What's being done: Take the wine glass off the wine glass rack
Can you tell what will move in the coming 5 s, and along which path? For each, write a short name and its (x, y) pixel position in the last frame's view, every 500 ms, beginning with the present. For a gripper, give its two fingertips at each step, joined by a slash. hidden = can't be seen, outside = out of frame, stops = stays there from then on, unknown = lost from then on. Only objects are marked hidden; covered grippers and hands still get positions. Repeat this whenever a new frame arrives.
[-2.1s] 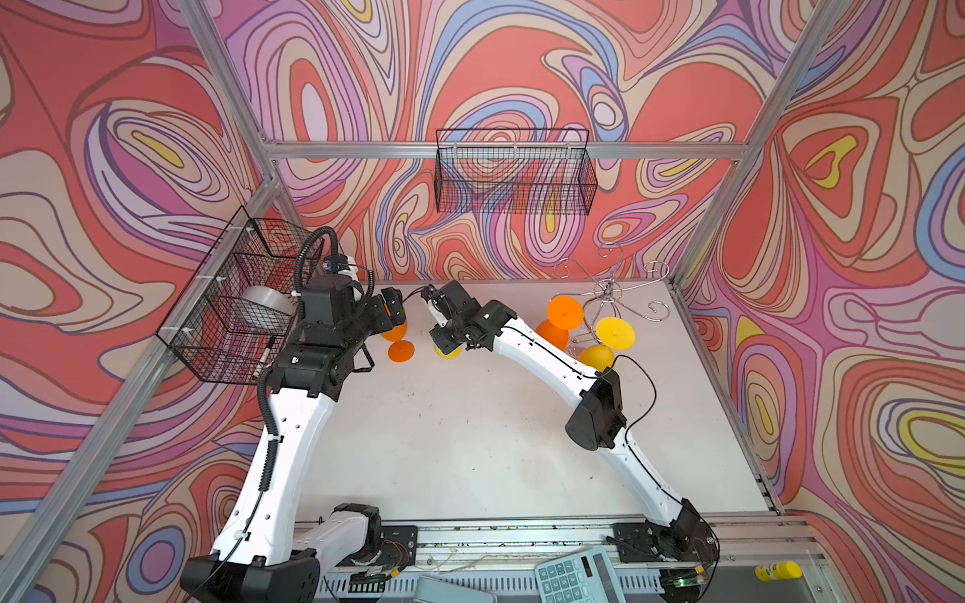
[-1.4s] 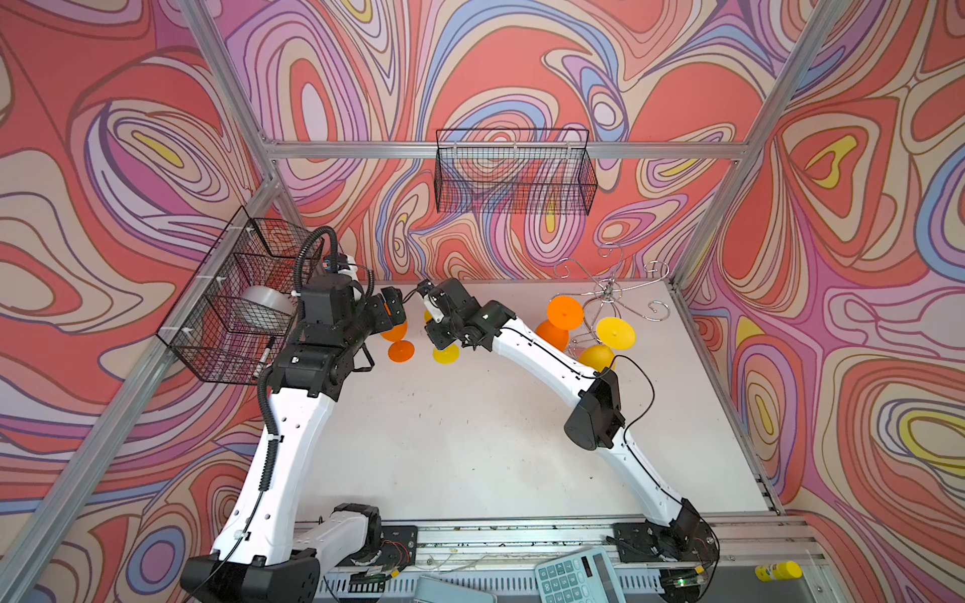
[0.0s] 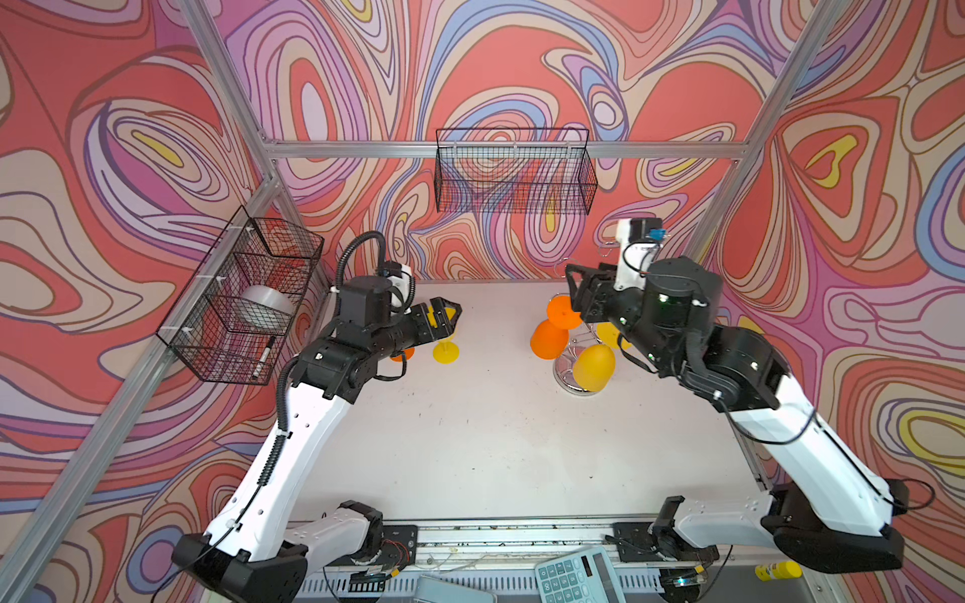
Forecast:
robot's left gripper: (425, 320)/(459, 309) (480, 329)/(517, 332) (494, 328)/(530, 334) (494, 332)/(529, 339) (491, 332)/(526, 339) (496, 333)/(529, 341) (496, 335)/(530, 344) (497, 333)/(531, 344) (499, 331)/(533, 342) stops
robot's right gripper: (568, 268)/(598, 268) (643, 313)/(670, 322) (617, 328)/(643, 337) (578, 264)/(603, 270) (615, 224)/(640, 232) (684, 241)/(712, 254) (675, 262)/(716, 279) (664, 289)/(702, 305) (704, 279)/(723, 302) (679, 309)/(684, 328) (660, 329)/(659, 344)

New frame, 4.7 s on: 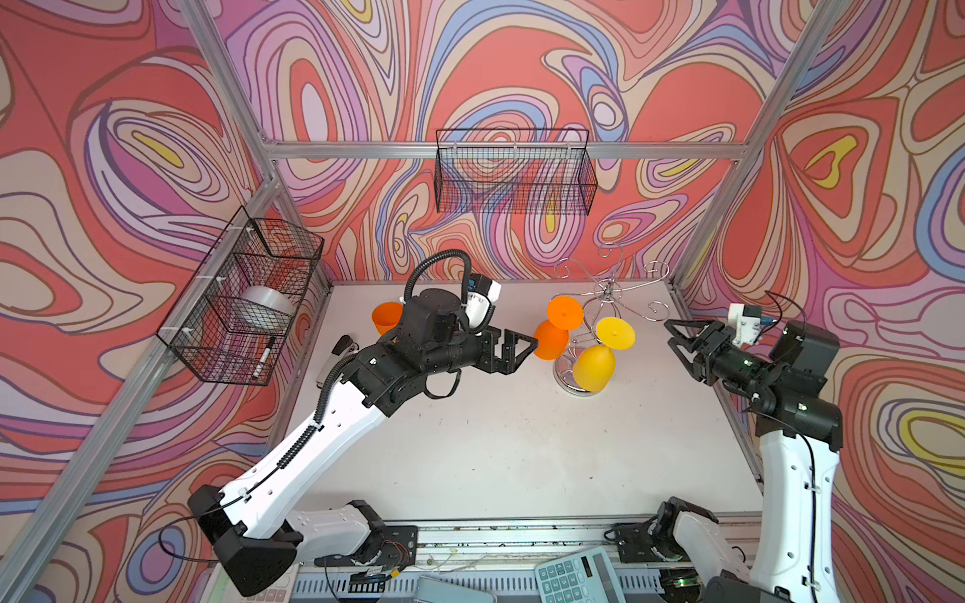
robot's right gripper: (667, 322)/(669, 339) (658, 327)/(657, 341) (632, 329)/(632, 340) (630, 328)/(630, 337) (631, 321)/(630, 325) (627, 324)/(626, 326) (625, 326)/(625, 326) (627, 320)/(627, 320) (620, 314)/(620, 314) (614, 309)/(614, 309) (623, 302)/(623, 302)

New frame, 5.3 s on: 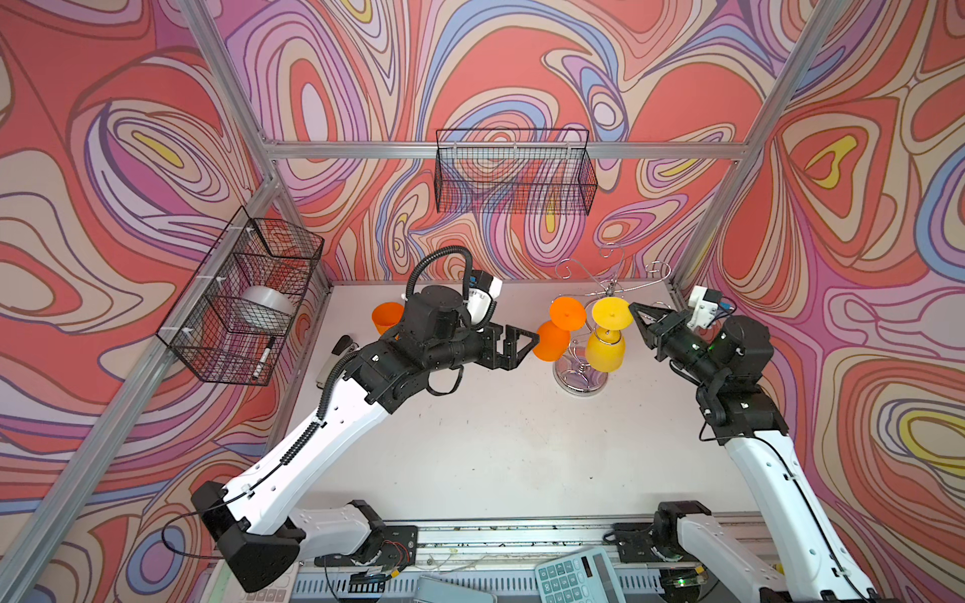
yellow wine glass: (608, 336) (615, 341) (617, 351) (618, 361) (597, 364) (544, 356) (503, 323) (485, 290) (478, 277) (471, 277) (468, 282)
robot's left gripper: (504, 330)/(537, 339) (503, 329)/(536, 339) (502, 329)/(535, 339) (502, 329)/(535, 339) (476, 315)/(509, 320) (450, 318)/(481, 315) (427, 337)/(447, 321) (433, 332)/(446, 315) (432, 327)/(441, 312) (431, 324)/(435, 307) (438, 321)/(434, 304)
robot's right gripper: (631, 305)/(631, 305) (636, 308)/(636, 308) (645, 313)/(645, 313) (640, 327)/(640, 327) (623, 326)/(623, 326) (546, 331)/(546, 331) (505, 282)/(505, 282) (495, 254)/(495, 254) (497, 239)/(497, 239) (500, 230)/(500, 230) (499, 244)/(499, 244)

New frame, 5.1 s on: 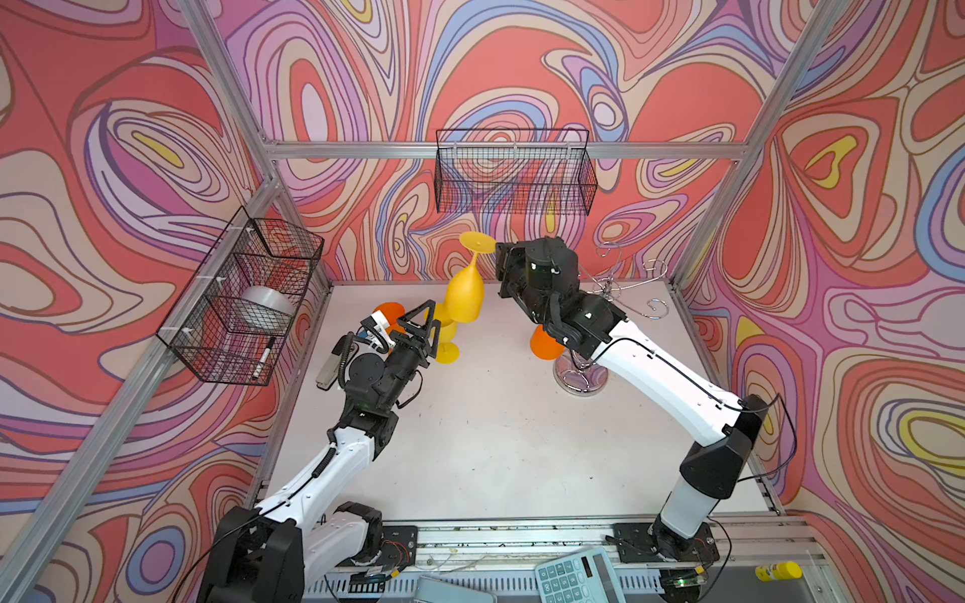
yellow wine glass: (467, 283) (469, 283) (469, 283) (468, 283) (468, 281) (467, 280) (463, 277) (455, 273) (432, 268) (426, 285) (440, 314)
robot's left gripper: (438, 320)/(434, 303) (444, 309)/(434, 294) (445, 315)/(436, 302) (450, 315)/(443, 303) (455, 304)/(450, 296) (454, 301)/(451, 297) (445, 288)/(445, 287) (442, 283)/(442, 283) (421, 277)/(421, 277) (417, 289)/(417, 289) (431, 302)/(431, 302)
robot's right gripper: (500, 244)/(500, 244) (503, 246)/(503, 246) (504, 246)/(504, 246) (504, 249)/(504, 249) (505, 251)/(505, 251) (508, 248)/(508, 248) (513, 246)/(511, 252) (504, 240)/(494, 265) (489, 239)/(488, 265) (469, 271)/(491, 286) (490, 271)/(528, 268)

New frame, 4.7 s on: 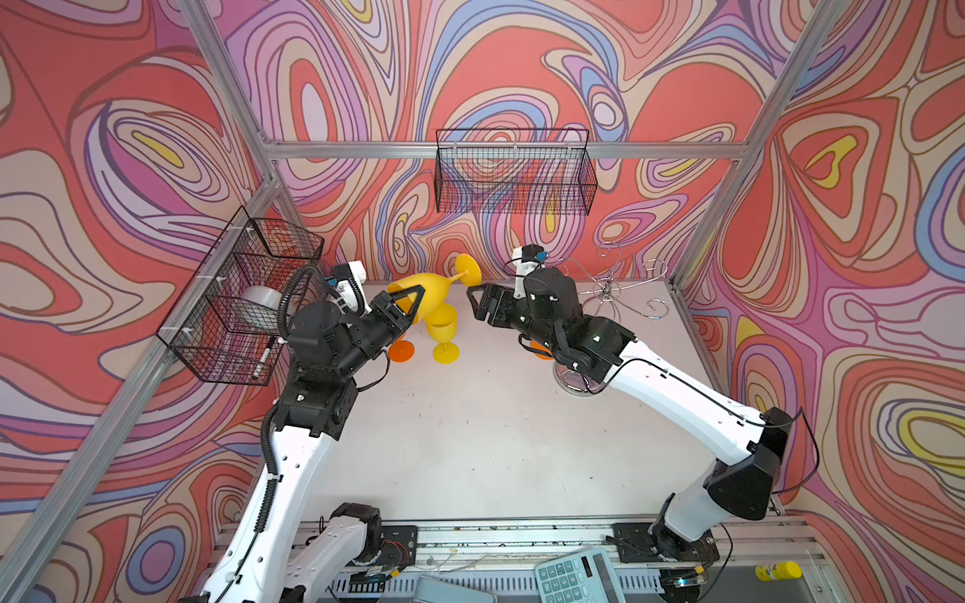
yellow wine glass: (430, 291) (446, 330) (418, 377) (392, 377) stops
robot's left gripper: (421, 290)/(422, 290) (447, 330)/(448, 329) (426, 381)/(427, 381) (407, 373)/(408, 373) (404, 373)/(404, 373) (397, 370)/(407, 368) (386, 356)/(420, 350) (375, 338)/(418, 331) (455, 353)/(493, 353) (489, 385)/(512, 371) (495, 395)/(510, 375)
robot's right gripper: (469, 289)/(499, 295) (503, 260)/(545, 254) (505, 266)/(547, 256) (498, 282)/(538, 271) (496, 287)/(535, 275) (495, 290)/(533, 278) (494, 291)/(532, 278) (497, 280)/(538, 268) (533, 271)/(579, 264) (562, 266)/(603, 267) (562, 266)/(599, 268)

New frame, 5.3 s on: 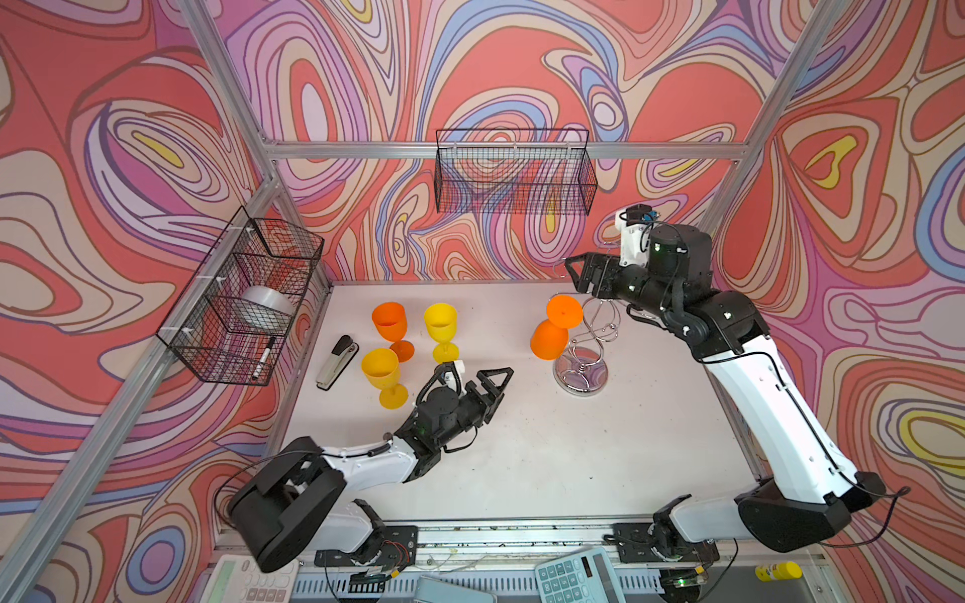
robot's left gripper: (503, 392)/(512, 372) (521, 372)/(524, 355) (520, 356)/(525, 345) (524, 318)/(537, 309) (536, 332)/(544, 326) (541, 323)/(548, 318) (548, 321)/(554, 315) (554, 319)/(558, 316) (558, 313)/(558, 312) stops
robot's right gripper: (567, 261)/(601, 265) (568, 261)/(597, 264) (574, 277)/(600, 278) (576, 288)/(598, 289) (590, 280)/(612, 283) stops

